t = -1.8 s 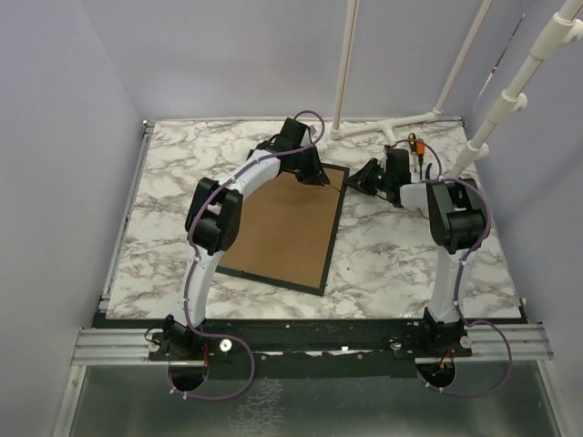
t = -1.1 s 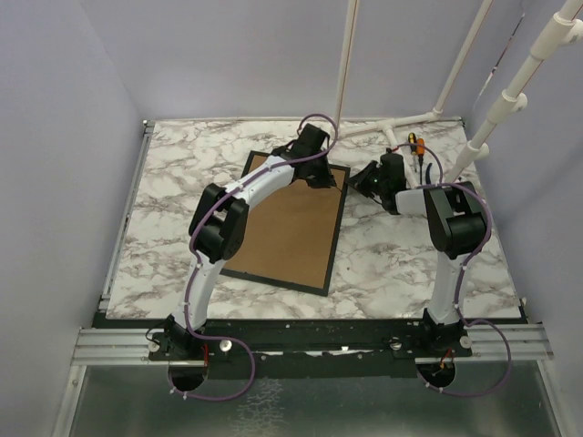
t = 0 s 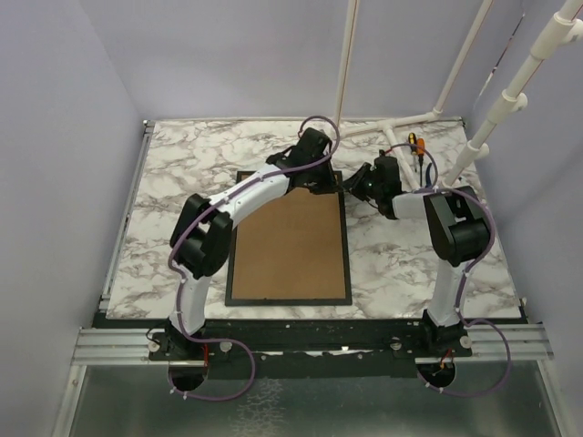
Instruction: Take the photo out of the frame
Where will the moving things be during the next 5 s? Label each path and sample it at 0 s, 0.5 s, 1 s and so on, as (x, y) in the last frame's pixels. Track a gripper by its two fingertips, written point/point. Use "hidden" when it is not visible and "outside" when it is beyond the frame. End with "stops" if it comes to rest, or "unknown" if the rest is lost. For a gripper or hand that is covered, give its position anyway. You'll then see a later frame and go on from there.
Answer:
robot's left gripper: (337, 189)/(338, 189) (305, 183)/(306, 183) (350, 216)/(351, 216) (378, 235)/(379, 235) (386, 227)/(388, 227) (370, 221)/(380, 221) (305, 193)/(317, 192) (230, 216)/(245, 211) (215, 233)/(230, 225) (217, 246)/(233, 237) (236, 254)/(250, 247)
robot's right gripper: (340, 185)/(343, 187) (344, 185)/(353, 189) (376, 178)/(393, 184) (401, 179)/(419, 186) (406, 186)/(425, 193) (406, 194)/(425, 202) (375, 221)/(391, 225) (344, 242)/(357, 243) (340, 249)/(350, 249) (344, 238)/(348, 238) (356, 206)/(372, 207)

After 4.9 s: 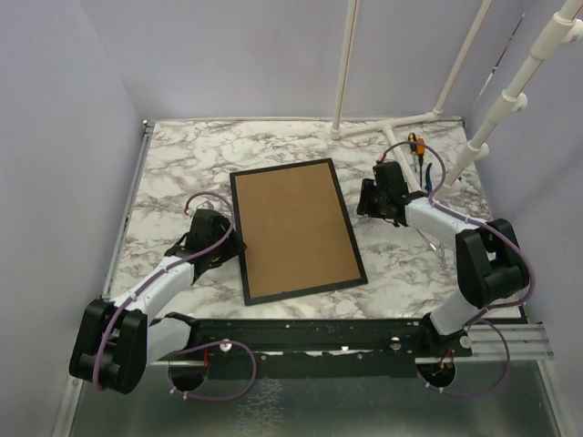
black picture frame: (295, 228) (296, 228) (296, 228) (299, 229) (309, 224) stops
brown backing board: (295, 228) (296, 228) (296, 228) (299, 229) (309, 224) stops
robot's left gripper: (231, 253)/(245, 245) (239, 250)/(249, 246) (242, 246)/(242, 246) (245, 249)/(245, 249) (251, 237)/(251, 237) (252, 237)/(252, 237) (248, 241)/(260, 237) (250, 242)/(262, 237) (252, 241)/(263, 237) (253, 242)/(263, 238) (249, 245)/(261, 240)
robot's right gripper: (357, 210)/(373, 212) (345, 201)/(361, 201) (324, 219)/(337, 217) (289, 263)/(302, 254) (292, 305)/(298, 271) (286, 300)/(285, 267) (292, 247)/(313, 223) (366, 213)/(385, 216) (362, 227)/(374, 230) (363, 230)/(366, 230) (366, 231)/(368, 231)

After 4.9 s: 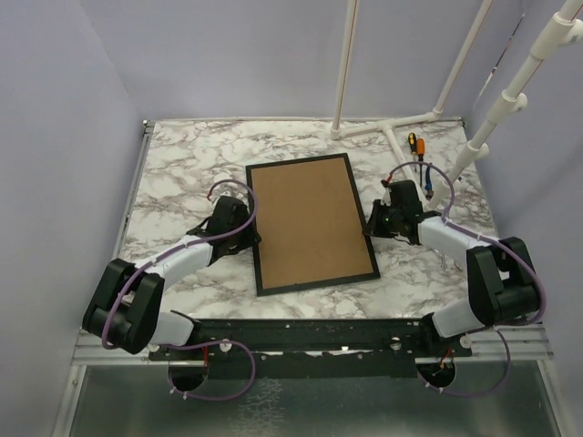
black picture frame: (311, 221) (312, 221) (305, 217) (298, 213) (294, 211) (294, 211) (292, 211) (288, 211) (286, 211) stops
brown backing board: (311, 221) (312, 221) (305, 217) (298, 213) (294, 211) (294, 211) (292, 211) (288, 211) (286, 211) stops
robot's left gripper: (248, 243)/(260, 238) (254, 248)/(265, 244) (258, 235)/(283, 230) (301, 243)/(327, 264) (296, 241)/(321, 263) (290, 240)/(316, 260) (300, 248)/(322, 271) (320, 251)/(336, 279) (321, 253)/(335, 281) (321, 248)/(337, 275) (321, 247)/(339, 273)
robot's right gripper: (365, 231)/(368, 231) (366, 231)/(369, 232) (360, 228)/(362, 229) (351, 206)/(351, 206) (342, 218)/(352, 218) (347, 221)/(355, 220) (345, 220)/(346, 220) (343, 224)/(343, 224) (341, 225)/(342, 225) (340, 221)/(340, 221) (329, 216)/(346, 218)

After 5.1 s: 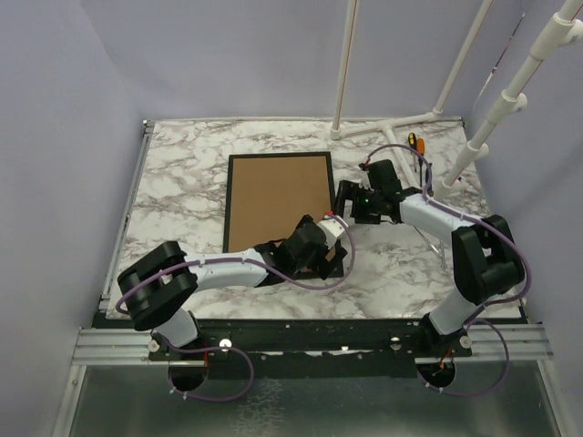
black picture frame: (281, 212) (281, 212) (281, 212) (281, 212) (275, 211) (264, 210) (254, 209) stops
brown backing board: (281, 212) (281, 212) (281, 212) (281, 212) (275, 211) (264, 210) (254, 209) stops
robot's left gripper: (314, 240)/(335, 262) (316, 235)/(335, 241) (334, 243)/(355, 245) (336, 236)/(352, 237) (335, 236)/(341, 237) (325, 234)/(330, 235) (293, 241)/(302, 243) (298, 241)/(302, 243) (301, 241)/(301, 241) (295, 246)/(295, 246) (293, 245)/(293, 245)
robot's right gripper: (330, 216)/(354, 220) (347, 206)/(368, 211) (378, 200)/(400, 211) (400, 203)/(421, 216) (387, 218)/(404, 228) (377, 230)/(392, 238) (372, 232)/(385, 240) (366, 236)/(379, 244) (351, 242)/(362, 249) (325, 216)/(332, 230) (303, 217)/(311, 234)

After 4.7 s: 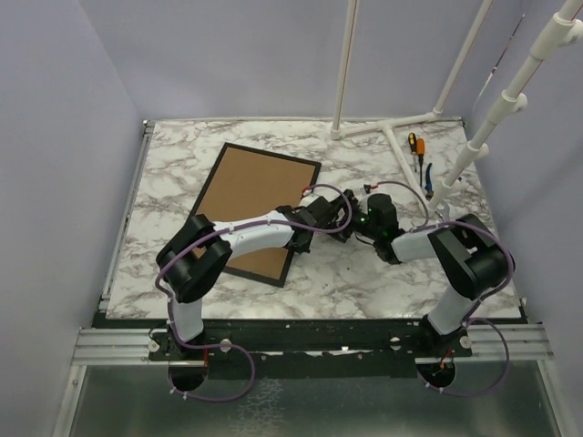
black picture frame: (252, 211) (252, 210) (254, 209) (256, 205) (260, 200) (265, 197) (271, 192) (285, 184) (292, 177) (289, 174) (286, 171)
brown backing board: (252, 211) (252, 210) (254, 209) (256, 205) (260, 200) (265, 197) (271, 192) (284, 184) (292, 178) hidden hidden
robot's left gripper: (294, 246)/(294, 246) (293, 244)/(293, 244) (293, 241)/(293, 241) (296, 231)/(326, 245) (288, 237)/(314, 254) (283, 237)/(298, 246) (291, 239)/(295, 242) (300, 228)/(303, 229) (294, 204)/(298, 205) (256, 179)/(260, 179) (256, 188)/(259, 188)
robot's right gripper: (311, 212)/(319, 227) (299, 216)/(307, 233) (290, 218)/(292, 222) (294, 214)/(295, 216) (296, 205)/(299, 208) (300, 198)/(302, 201) (303, 192)/(306, 195) (311, 159)/(328, 171) (345, 171)/(367, 182) (339, 205)/(361, 214) (334, 208)/(356, 217)

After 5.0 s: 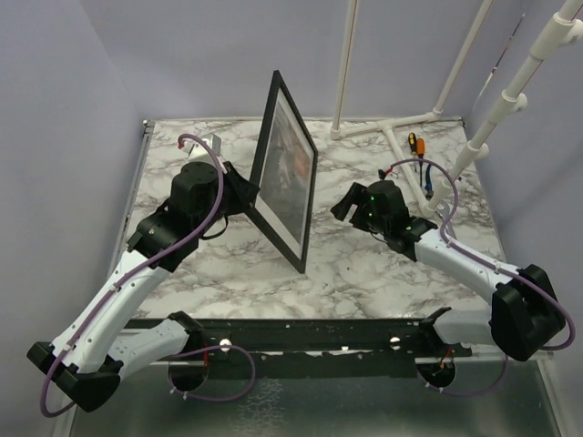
black picture frame: (286, 171) (310, 197) (314, 211) (315, 221) (315, 219) (316, 220) (314, 222) (304, 219) (276, 218) (250, 223) (243, 226)
cat photo with white mat: (287, 173) (310, 199) (312, 217) (313, 225) stops
robot's left gripper: (256, 188)/(258, 187) (269, 225)/(271, 224) (268, 253)/(270, 252) (261, 268)/(263, 267) (262, 264)/(264, 263) (261, 264)/(263, 263) (258, 266)/(262, 264) (246, 268)/(252, 265) (219, 256)/(239, 244) (216, 240)/(239, 228) (231, 237)/(254, 230)
robot's right gripper: (334, 208)/(356, 217) (356, 210)/(375, 221) (365, 218)/(385, 229) (367, 223)/(388, 233) (366, 228)/(385, 236) (363, 230)/(377, 233) (367, 231)/(373, 232) (360, 222)/(365, 222) (328, 223)/(333, 223) (287, 222)/(289, 223) (297, 217)/(301, 218)

